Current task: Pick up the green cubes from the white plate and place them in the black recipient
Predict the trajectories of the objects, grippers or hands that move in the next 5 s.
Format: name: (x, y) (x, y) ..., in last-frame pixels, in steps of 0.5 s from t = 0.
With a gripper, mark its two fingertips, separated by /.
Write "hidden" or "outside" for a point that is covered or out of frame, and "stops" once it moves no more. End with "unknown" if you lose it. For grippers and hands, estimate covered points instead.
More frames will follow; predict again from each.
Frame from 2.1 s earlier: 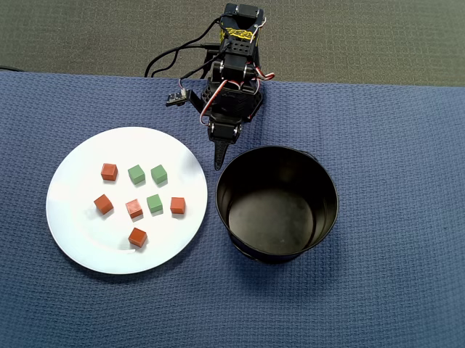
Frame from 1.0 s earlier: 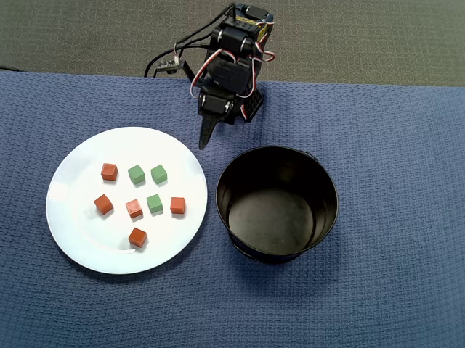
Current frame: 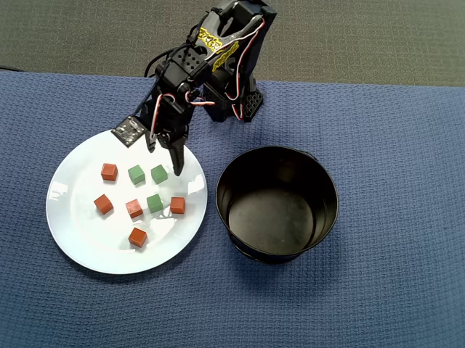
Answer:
green cube: (159, 174) (159, 174) (159, 174) (158, 173) (157, 172) (191, 185) (248, 208) (306, 230) stops
gripper: (151, 156)/(168, 173) (147, 160)/(157, 177) (150, 168)/(157, 183) (154, 173)/(161, 185) (154, 174)/(155, 176) (160, 160)/(160, 163) (243, 192)/(244, 194) (232, 188)/(247, 210) (142, 162)/(142, 162) (128, 158)/(144, 186) (139, 165)/(155, 186)

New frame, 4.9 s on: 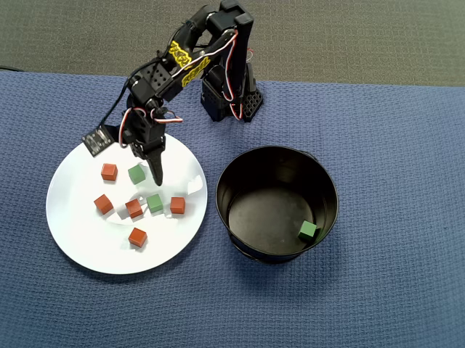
green cube: (137, 174) (137, 174) (135, 174) (137, 153) (234, 173) (267, 204) (270, 211) stops
gripper: (137, 160)/(153, 183) (136, 171)/(148, 187) (134, 173)/(135, 175) (138, 154)/(139, 156) (242, 172)/(244, 174) (242, 179)/(266, 198) (147, 173)/(150, 199) (145, 183)/(156, 207) (140, 189)/(150, 210) (148, 197)/(156, 217) (152, 198)/(157, 210)

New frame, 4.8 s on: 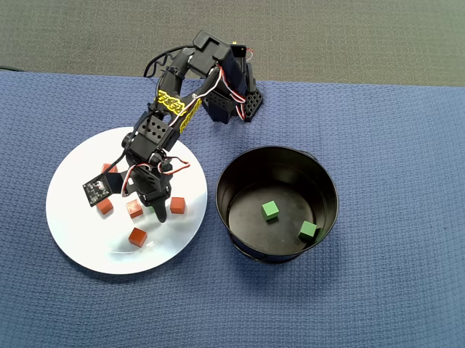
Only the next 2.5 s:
green cube: (155, 203) (152, 188) (167, 178) (248, 186) (264, 202) (280, 218)
gripper: (151, 198)/(159, 215) (151, 198)/(152, 201) (159, 169)/(159, 172) (254, 192)/(255, 193) (264, 172)/(277, 185) (208, 152)/(208, 152)

